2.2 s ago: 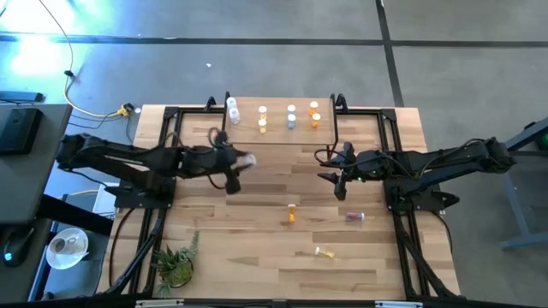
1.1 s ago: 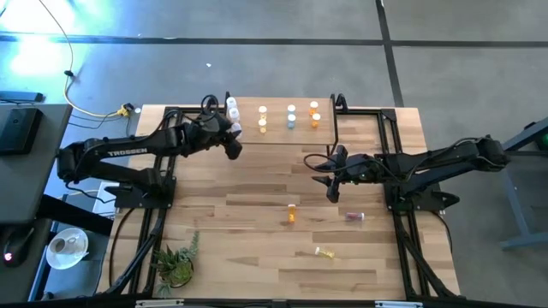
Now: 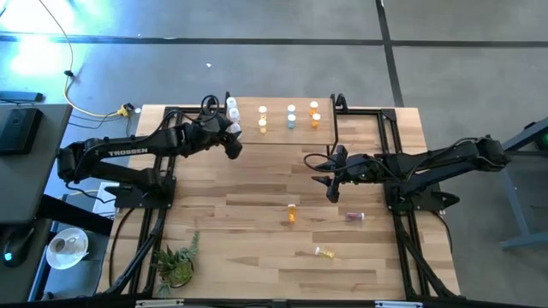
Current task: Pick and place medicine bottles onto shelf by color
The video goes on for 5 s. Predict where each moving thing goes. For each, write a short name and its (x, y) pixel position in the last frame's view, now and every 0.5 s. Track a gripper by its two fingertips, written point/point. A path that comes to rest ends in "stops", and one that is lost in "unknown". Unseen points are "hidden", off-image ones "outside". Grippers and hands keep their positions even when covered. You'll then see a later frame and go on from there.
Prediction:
robot's left gripper: (233, 123)/(241, 131) (228, 117)/(236, 126) (235, 133)/(239, 144) (240, 152)/(243, 163) (246, 156)/(248, 168) (253, 160)/(255, 172) (251, 156)/(253, 169) (241, 156)/(243, 168) stops
robot's right gripper: (311, 177)/(314, 168) (311, 177)/(314, 169) (311, 177)/(314, 169) (316, 183)/(319, 175) (339, 205)/(342, 198) (330, 206)/(333, 200) (316, 198)/(319, 192) (303, 203)/(307, 195) (306, 208)/(311, 201) (304, 203)/(309, 196) (297, 205)/(303, 200)

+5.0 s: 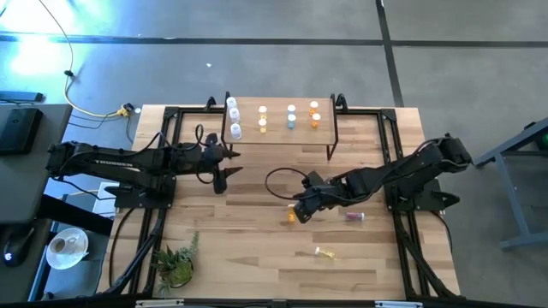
orange medicine bottle: (292, 213) hidden hidden hidden hidden hidden (261, 172) (254, 161) stops
robot's left gripper: (240, 155)/(243, 167) (233, 164)/(236, 174) (233, 164)/(237, 174) (233, 164)/(236, 174) (234, 168)/(236, 179) (241, 175)/(239, 187) (247, 166)/(246, 179) (251, 154)/(249, 168) (255, 151)/(254, 164) stops
robot's right gripper: (297, 205)/(303, 200) (293, 216)/(300, 212) (289, 217)/(296, 214) (290, 218)/(297, 215) (292, 217)/(296, 215) (272, 206)/(275, 202) (265, 176)/(268, 172) (256, 161)/(258, 156) (252, 162)/(255, 157) stops

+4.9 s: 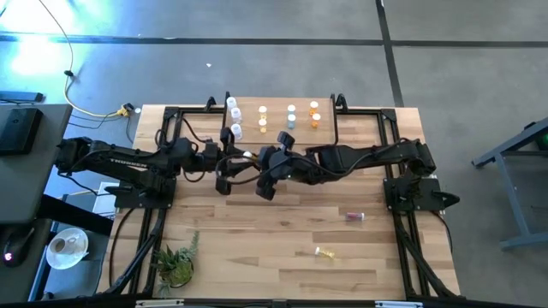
robot's left gripper: (256, 155)/(256, 161) (256, 155)/(257, 160) (254, 170)/(254, 175) (263, 175)/(263, 181) (266, 173)/(266, 179) (266, 171)/(266, 177) (266, 171)/(266, 177) (266, 173)/(266, 182) (264, 164)/(266, 178) (257, 159)/(259, 172) (255, 159)/(256, 172)
robot's right gripper: (253, 165)/(256, 158) (274, 168)/(280, 157) (261, 175)/(263, 163) (256, 182)/(257, 170) (259, 182)/(260, 170) (261, 180)/(262, 170) (261, 176)/(262, 171) (262, 177)/(262, 171) (264, 169)/(266, 163) (279, 144)/(281, 138) (309, 130)/(312, 125)

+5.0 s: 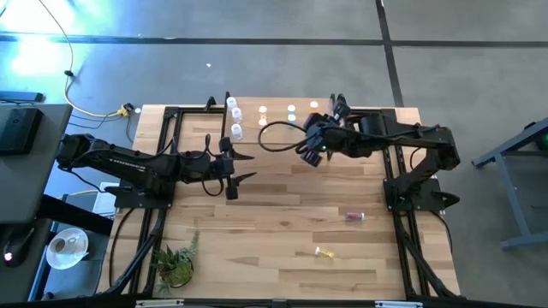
robot's right gripper: (309, 130)/(312, 125) (316, 139)/(319, 134) (320, 137)/(324, 133) (314, 135)/(318, 132) (314, 135)/(317, 132) (313, 135)/(319, 130) (313, 135)/(320, 129) (315, 139)/(322, 132) (321, 167)/(327, 160) (328, 189)/(335, 182) (336, 210)/(342, 203)

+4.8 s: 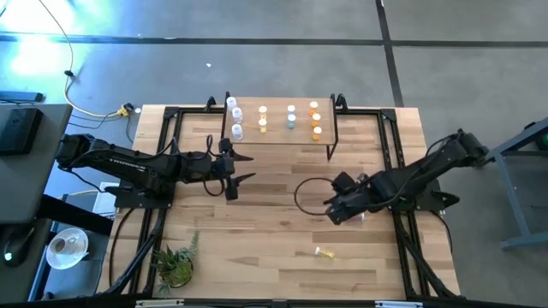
purple medicine bottle: (355, 216) hidden hidden hidden (356, 216) (358, 217) hidden hidden hidden hidden (270, 179)
robot's left gripper: (254, 160)/(256, 173) (255, 158)/(257, 172) (255, 158)/(257, 172) (255, 158)/(257, 172) (255, 158)/(257, 172) (255, 159)/(257, 172) (253, 154)/(255, 167) (250, 160)/(250, 173) (250, 165)/(249, 177) (254, 173)/(252, 185) (256, 182)/(253, 191)
robot's right gripper: (333, 202)/(340, 195) (341, 218)/(346, 210) (351, 222)/(354, 213) (356, 219)/(359, 210) (352, 217)/(355, 208) (352, 217)/(354, 214) (339, 221)/(341, 217) (297, 215)/(298, 211) (272, 192)/(273, 188) (261, 175)/(263, 172) (264, 174)/(266, 172)

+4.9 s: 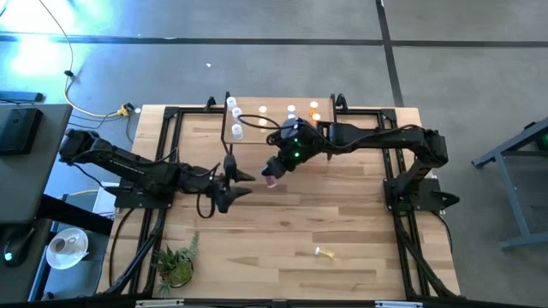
robot's left gripper: (255, 179)/(252, 190) (263, 187)/(261, 193) (273, 190)/(273, 192) (280, 183)/(280, 184) (280, 182)/(280, 183) (280, 182)/(280, 183) (278, 176)/(279, 179) (273, 163)/(276, 168) (272, 156)/(275, 161) stops
robot's right gripper: (263, 174)/(266, 173) (267, 177)/(270, 176) (267, 178)/(270, 177) (267, 179)/(270, 178) (267, 179)/(270, 178) (266, 178)/(271, 176) (268, 164)/(273, 159) (282, 153)/(286, 143) (275, 162)/(280, 152) (266, 164)/(273, 154) (266, 164)/(274, 154)

